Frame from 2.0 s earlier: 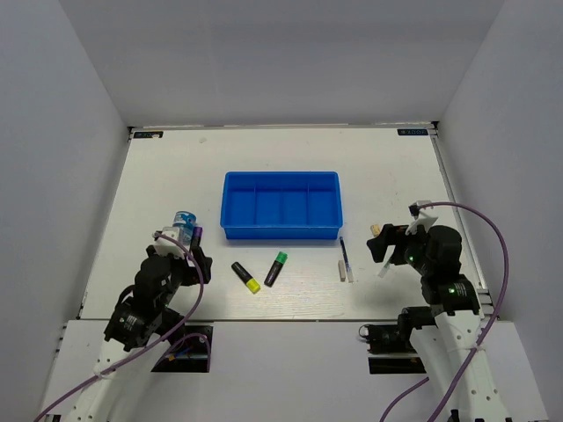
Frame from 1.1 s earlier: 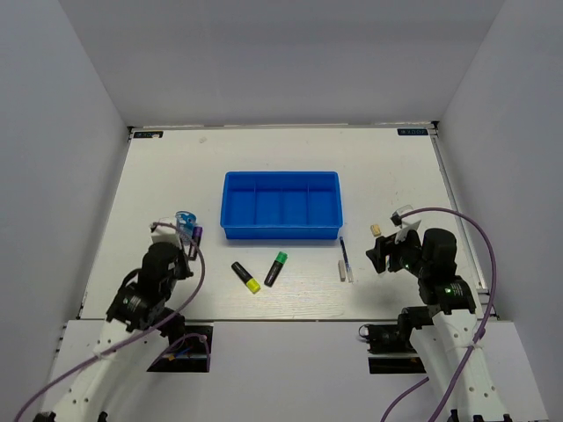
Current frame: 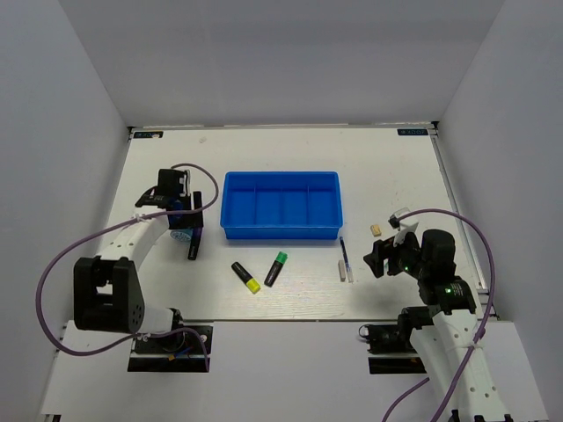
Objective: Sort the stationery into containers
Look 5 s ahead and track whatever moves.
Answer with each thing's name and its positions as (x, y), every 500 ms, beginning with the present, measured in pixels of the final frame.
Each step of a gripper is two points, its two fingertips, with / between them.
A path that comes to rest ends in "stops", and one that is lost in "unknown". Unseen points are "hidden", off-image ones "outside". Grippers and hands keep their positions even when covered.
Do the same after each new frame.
small blue-labelled jar: (183, 226) (183, 226) (183, 226) (183, 217) (202, 197) (234, 195) (239, 194) (241, 194) (242, 208) stops
robot's left gripper: (171, 226)/(196, 225) (170, 229)/(194, 228) (172, 229)/(192, 228) (169, 222)/(190, 220) (195, 195)/(217, 193) (228, 199)/(250, 201) (227, 195)/(249, 197) (229, 192)/(252, 195) (229, 192)/(253, 194) (190, 215)/(208, 212) (188, 247)/(206, 244)
robot's right gripper: (364, 257)/(384, 247) (364, 257)/(383, 248) (363, 258)/(382, 248) (363, 258)/(382, 248) (371, 253)/(375, 251) (373, 252)/(373, 252) (373, 252)/(374, 251) (372, 252)/(374, 251) (372, 252)/(375, 251) (366, 255)/(381, 248) (367, 256)/(371, 253)

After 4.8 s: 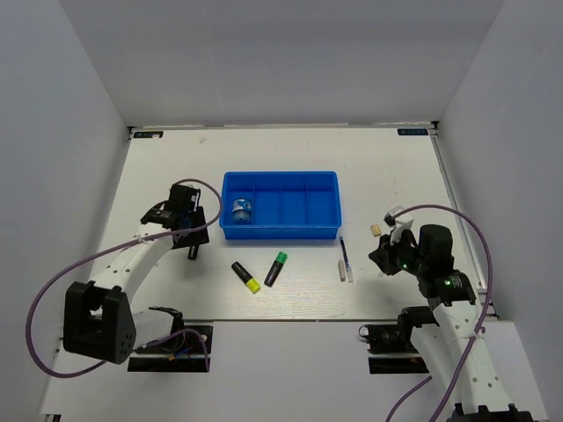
purple-capped highlighter: (195, 243) (195, 243) (197, 242) (201, 222) (231, 204) (264, 197) (267, 204) stops
robot's left gripper: (184, 244)/(203, 241) (189, 249)/(207, 247) (194, 246)/(202, 245) (190, 237)/(198, 235) (238, 209)/(246, 209) (261, 197)/(271, 197) (264, 200)/(264, 200) (226, 252)/(247, 244) (231, 262)/(245, 252) (236, 270)/(248, 260) (235, 275)/(246, 265)

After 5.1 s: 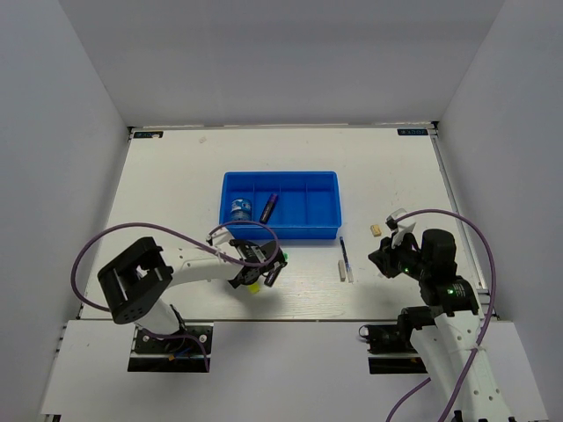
yellow-capped highlighter: (245, 277) (245, 277) (260, 273) (273, 252) (276, 207) (268, 210) (266, 214) (265, 215) (265, 215) hidden hidden
robot's left gripper: (235, 275)/(246, 266) (235, 276)/(246, 269) (239, 278)/(247, 274) (269, 239)/(278, 238) (271, 182)/(279, 183) (259, 190)/(274, 193) (258, 193)/(259, 193) (197, 260)/(222, 263) (194, 261)/(213, 262) (187, 265)/(211, 262) (183, 265)/(207, 261)
robot's right gripper: (369, 255)/(371, 254) (370, 254)/(372, 253) (369, 254)/(373, 252) (370, 254)/(372, 252) (366, 256)/(374, 251) (359, 261)/(373, 252) (354, 259)/(357, 245) (340, 253)/(330, 237) (306, 258)/(297, 251) (288, 261)/(277, 253) (278, 267)/(267, 260)

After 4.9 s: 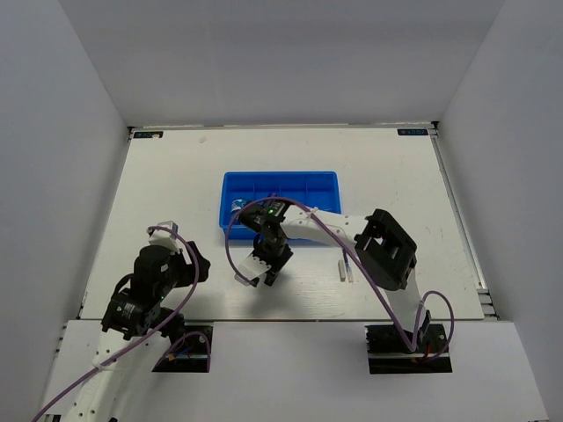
green-capped highlighter: (275, 269) (275, 269) (277, 270) (264, 253) (254, 224) (262, 198) (263, 191) (259, 199) stops
robot's left gripper: (184, 265)/(208, 262) (182, 265)/(206, 261) (181, 265)/(206, 261) (178, 265)/(202, 260) (175, 264)/(199, 259) (175, 264)/(199, 259) (175, 265)/(199, 259) (199, 260)/(203, 260) (217, 260)/(222, 260) (211, 260)/(227, 260) (211, 260)/(227, 260)
robot's right gripper: (278, 265)/(267, 258) (278, 270)/(267, 263) (279, 272)/(273, 268) (269, 273)/(265, 267) (252, 219)/(254, 212) (260, 180)/(266, 176) (257, 190)/(273, 183) (289, 185)/(289, 185) (364, 225)/(364, 225) (367, 234)/(376, 231) (372, 233)/(381, 229)

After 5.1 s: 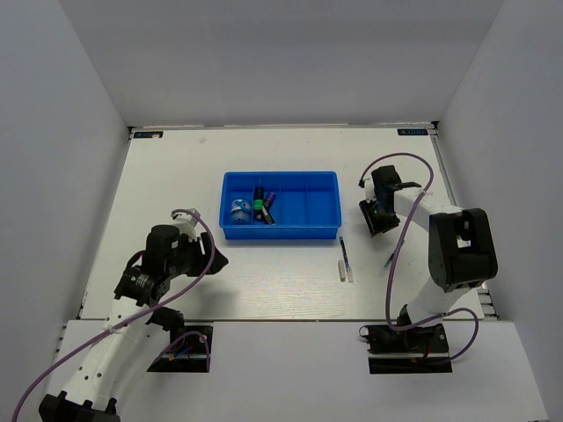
small tan eraser: (376, 230) hidden hidden (287, 178) (292, 201) hidden (296, 220) stops
robot's left gripper: (211, 260)/(227, 260) (211, 260)/(227, 260) (213, 262)/(228, 261) (216, 262)/(230, 261) (237, 257)/(251, 260) (294, 265)/(303, 270) (329, 261)/(346, 265) (330, 268)/(345, 270) (335, 268)/(348, 269) (337, 269)/(349, 270) (343, 270)/(349, 270)
robot's right gripper: (373, 234)/(382, 231) (375, 232)/(380, 231) (346, 198)/(350, 196) (293, 186)/(297, 185) (288, 190)/(298, 186) (362, 193)/(366, 191) (390, 217)/(391, 217) stops

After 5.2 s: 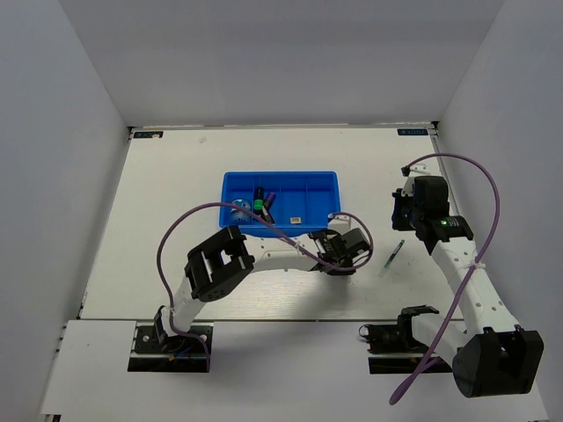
long grey eraser: hidden hidden hidden hidden (291, 191) (292, 208) hidden (289, 211) stops
robot's left gripper: (342, 271)/(348, 271) (329, 276)/(335, 277) (323, 263)/(329, 264) (301, 208)/(307, 208) (289, 189)/(294, 189) (285, 196)/(303, 195) (303, 235)/(320, 243) (309, 256)/(326, 266) (311, 257)/(328, 267) (306, 261)/(323, 270) (298, 261)/(315, 270)
robot's right gripper: (394, 217)/(395, 217) (394, 217)/(395, 217) (394, 217)/(395, 217) (392, 218)/(394, 218) (391, 218)/(395, 218) (390, 219)/(398, 219) (394, 232)/(395, 232) (392, 248)/(397, 250) (393, 253)/(398, 255) (394, 253)/(395, 253) (383, 236)/(384, 236)

